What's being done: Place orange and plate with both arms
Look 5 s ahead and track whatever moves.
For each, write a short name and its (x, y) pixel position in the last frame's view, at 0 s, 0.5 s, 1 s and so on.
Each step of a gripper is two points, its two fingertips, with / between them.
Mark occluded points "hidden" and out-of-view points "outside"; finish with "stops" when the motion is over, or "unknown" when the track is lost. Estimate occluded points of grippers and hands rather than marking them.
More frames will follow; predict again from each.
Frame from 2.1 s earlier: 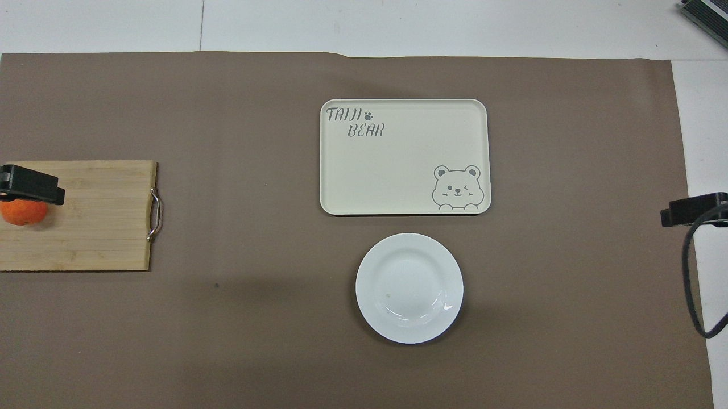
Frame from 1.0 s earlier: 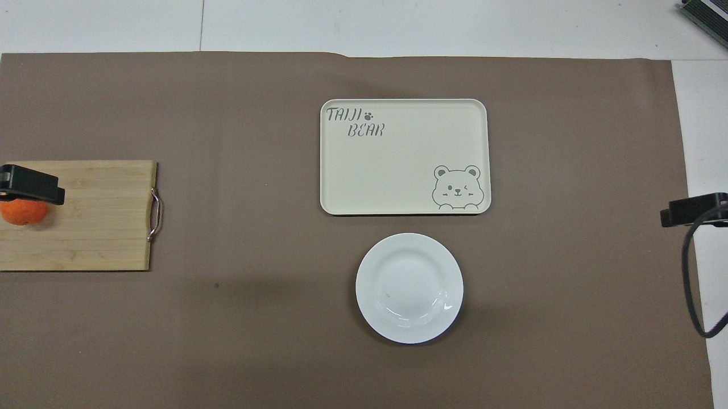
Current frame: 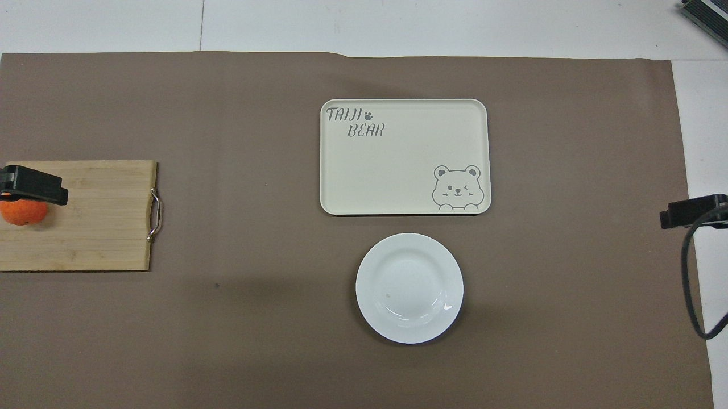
orange: (24, 207) (24, 207) (24, 207) (24, 207) (24, 207) (24, 207) (23, 206) (35, 195) (109, 172) (250, 178) (337, 204)
robot's left gripper: (59, 196)/outside (52, 200)/outside (51, 197)/outside outside (1, 182)/outside (26, 191)/outside (44, 205)/(2, 205) (45, 192)/(10, 191) (134, 167)/(97, 165) (282, 170)/(246, 172) (376, 202)/(341, 202)

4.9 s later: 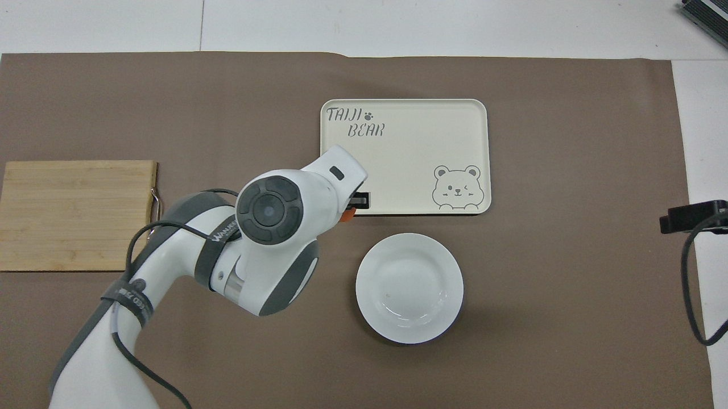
orange: (337, 204) hidden hidden (418, 280) (424, 277) stops
robot's left gripper: (358, 196)/(322, 196) (405, 223)/(370, 222) (428, 259)/(394, 255) (427, 256)/(385, 253) (348, 224)/(303, 225) (244, 187)/(197, 187) (122, 189)/(63, 186) (58, 173)/outside (55, 171)/outside (61, 178)/outside (59, 180)/outside
robot's right gripper: outside/(680, 223) outside/(679, 224) outside/(679, 224) outside/(679, 229) (706, 257)/(647, 256) (630, 305)/(587, 305) (591, 310)/(562, 318) (548, 291)/(528, 299) (507, 283)/(489, 292) (494, 288)/(479, 296) (474, 290)/(456, 296)

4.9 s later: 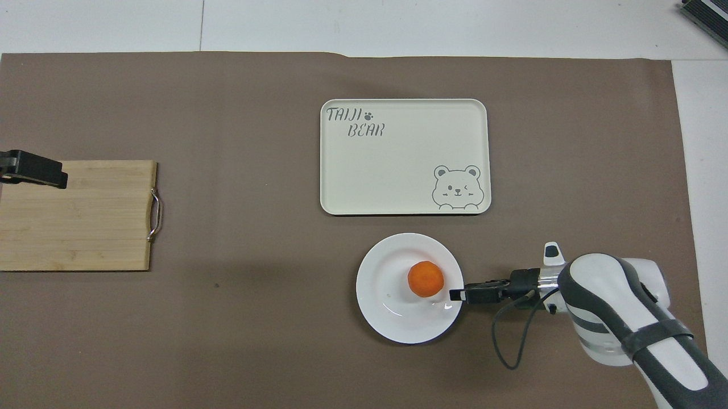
orange: (425, 278) (425, 278) (421, 280) (416, 294) (385, 302) (409, 271) (424, 243) (415, 212) (391, 169) (387, 155) (387, 156)
white plate: (409, 287) (409, 288) (405, 288) (402, 286) (395, 282) (398, 262) (400, 236) (401, 196) (401, 152) (403, 142) (404, 144)
robot's right gripper: (475, 289)/(457, 295) (468, 292)/(455, 296) (454, 294)/(448, 296) (451, 294)/(450, 294) (442, 293)/(441, 293) (441, 284)/(440, 284) (448, 256)/(448, 255) (450, 214)/(450, 213) (447, 168)/(447, 167) (449, 156)/(448, 155) (448, 158)/(447, 157)

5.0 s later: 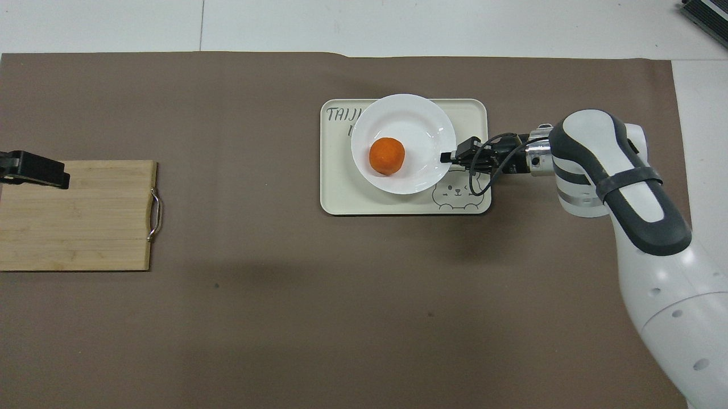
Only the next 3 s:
robot's right gripper: (448, 158)/(447, 157) (449, 159)/(447, 157) (470, 165)/(453, 152) (518, 156)/(487, 148) (582, 150)/(537, 148) (648, 168)/(594, 166) (726, 190)/(659, 189)

